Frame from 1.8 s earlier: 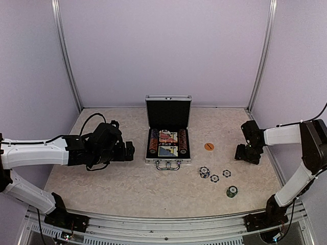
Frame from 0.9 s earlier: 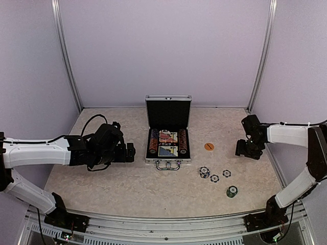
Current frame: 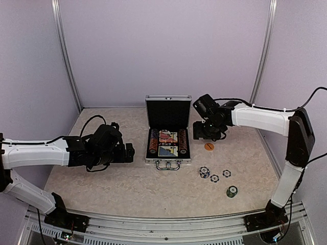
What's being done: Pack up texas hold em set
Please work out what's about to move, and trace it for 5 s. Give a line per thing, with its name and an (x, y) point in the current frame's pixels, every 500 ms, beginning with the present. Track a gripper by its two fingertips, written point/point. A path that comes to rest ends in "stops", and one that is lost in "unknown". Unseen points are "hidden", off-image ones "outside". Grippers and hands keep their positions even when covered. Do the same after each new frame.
right gripper: (195, 139)/(217, 139) (188, 137)/(209, 138) (203, 131)/(225, 129) (206, 129)/(227, 125) (204, 130)/(223, 126) (204, 132)/(223, 128) (205, 133)/(222, 130) (205, 133)/(222, 131) (206, 133)/(222, 131) (206, 134)/(223, 133) (207, 136)/(224, 135)

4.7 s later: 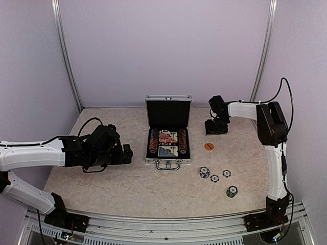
right gripper: (207, 135)/(223, 133) (207, 138)/(224, 136) (198, 137)/(215, 136) (190, 137)/(206, 135) (180, 139)/(197, 138) (170, 142)/(186, 141) (164, 144)/(180, 144) (160, 146)/(177, 147) (160, 145)/(176, 147) (164, 147)/(178, 145) (167, 151)/(178, 146)

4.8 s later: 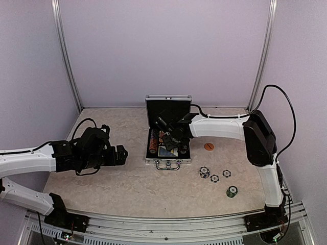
right gripper: (168, 151)/(179, 145) (165, 151)/(176, 146) (165, 151)/(175, 146) (167, 151)/(177, 146) (169, 151)/(178, 145) (170, 150)/(179, 144) (172, 147)/(180, 142) (173, 145)/(181, 139) (173, 147)/(181, 142) stops

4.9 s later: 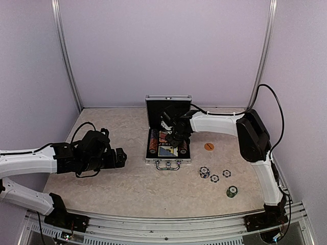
left gripper: (127, 155)/(126, 158) (127, 155)/(126, 158) (127, 155)/(126, 158) (127, 154)/(126, 157) (127, 154)/(126, 157) (128, 154)/(127, 157) (131, 153)/(130, 156) stops
right gripper: (173, 148)/(181, 142) (173, 148)/(182, 142) (172, 149)/(183, 142) (185, 153)/(201, 145) (203, 167)/(223, 160) (220, 182)/(244, 176) (223, 191)/(247, 187) (223, 196)/(247, 193) (224, 198)/(246, 195) (225, 198)/(245, 196) (225, 198)/(244, 196)

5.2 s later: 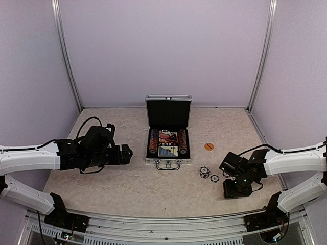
green poker chip stack: (232, 191) (232, 191) (232, 191) hidden hidden hidden hidden hidden hidden hidden (177, 181)
left gripper: (133, 152)/(132, 155) (133, 152)/(132, 155) (133, 152)/(132, 155) (133, 152)/(132, 155) (133, 152)/(132, 155) (133, 152)/(132, 155) (133, 152)/(132, 155) (132, 152)/(131, 155) (134, 153)/(133, 156) (142, 158)/(141, 161) (152, 164)/(151, 167)
right gripper: (226, 198)/(243, 196) (227, 198)/(241, 196) (227, 198)/(241, 196) (226, 198)/(241, 196) (220, 197)/(235, 195) (209, 195)/(222, 193) (188, 191)/(199, 188) (175, 186)/(184, 186) (174, 186)/(184, 187) (174, 183)/(184, 185) (173, 179)/(184, 183)

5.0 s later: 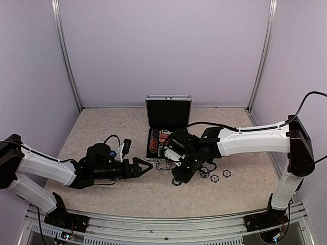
green poker chip stack: (177, 181) (177, 181) (176, 181) (177, 184) (178, 186) (179, 187) (179, 188) stops
left gripper: (153, 165)/(152, 167) (163, 171)/(163, 174) (170, 170)/(169, 174) (175, 175)/(173, 179) (177, 177)/(175, 181) (178, 178)/(176, 181) (178, 178)/(177, 181) (179, 179)/(178, 183) (180, 180)/(179, 183) stops
right gripper: (173, 179)/(184, 183) (173, 180)/(184, 185) (172, 181)/(185, 186) (173, 185)/(186, 188) (174, 187)/(187, 191) (175, 188)/(187, 192) (175, 189)/(188, 192) (175, 190)/(188, 193) (175, 191)/(189, 194) stops

